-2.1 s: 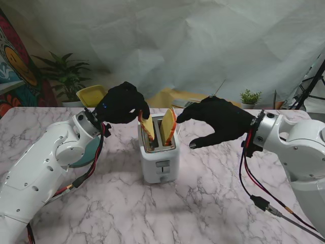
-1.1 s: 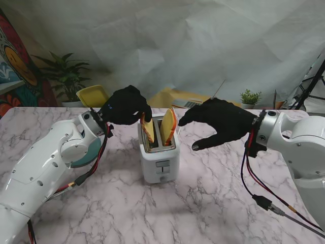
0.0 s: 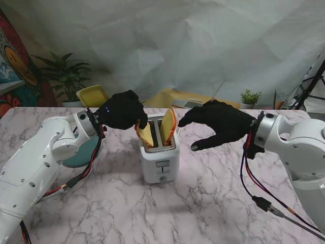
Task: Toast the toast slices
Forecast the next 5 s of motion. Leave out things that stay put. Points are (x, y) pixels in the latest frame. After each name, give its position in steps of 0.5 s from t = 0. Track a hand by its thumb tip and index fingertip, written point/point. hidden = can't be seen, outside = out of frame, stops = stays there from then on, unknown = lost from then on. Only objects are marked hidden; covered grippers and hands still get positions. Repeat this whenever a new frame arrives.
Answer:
left black-gloved robot hand: (139, 122)/(142, 128) (138, 122)/(142, 129) (139, 123)/(142, 129) (143, 122)/(148, 127) (146, 124)/(152, 130) (147, 126)/(154, 130) (146, 126)/(160, 121) (138, 127)/(155, 105) (126, 138)/(136, 109) (128, 158)/(136, 132) (135, 156)/(141, 133)
right black-gloved robot hand: (191, 148)/(179, 125) (191, 148)/(178, 125) (189, 148)/(177, 126) (190, 149)/(178, 127) (194, 150)/(181, 127) (194, 150)/(182, 127) (194, 150)/(181, 127) (192, 150)/(179, 126) (189, 151)/(177, 127) (188, 162)/(178, 133) (185, 174)/(177, 143)

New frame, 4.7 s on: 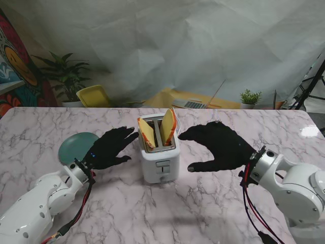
toast slice: (168, 128) (168, 128) (168, 128) (168, 128) (168, 128) (168, 128) (167, 130) (165, 134) stops
gray toaster lever: (162, 164) (162, 164) (162, 164) (162, 164) (162, 164) (162, 164) (162, 166) hidden hidden hidden (163, 171)
left black-gloved robot hand: (131, 159)/(138, 134) (138, 154)/(144, 132) (140, 153)/(145, 133) (141, 152)/(146, 134) (141, 152)/(147, 134) (141, 152)/(147, 134) (141, 152)/(146, 134) (140, 152)/(145, 134) (139, 152)/(144, 134) (140, 150)/(145, 133) (140, 141)/(146, 127)
right black-gloved robot hand: (188, 169)/(179, 137) (182, 177)/(176, 148) (180, 182)/(173, 153) (172, 187)/(167, 160) (159, 190)/(157, 165) (155, 189)/(155, 167) (152, 188)/(154, 168) (151, 189)/(153, 173) (151, 190)/(153, 175) stops

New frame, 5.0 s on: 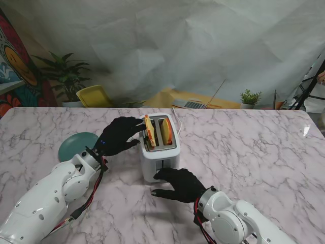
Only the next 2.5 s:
left black-gloved robot hand: (140, 141)/(146, 127) (140, 139)/(146, 125) (133, 140)/(139, 126) (123, 141)/(128, 125) (120, 159)/(116, 134) (123, 163)/(114, 138)
right black-gloved robot hand: (152, 193)/(154, 177) (155, 195)/(157, 177) (157, 188)/(159, 164) (174, 177)/(178, 152) (193, 182)/(197, 148) (200, 184)/(204, 152)

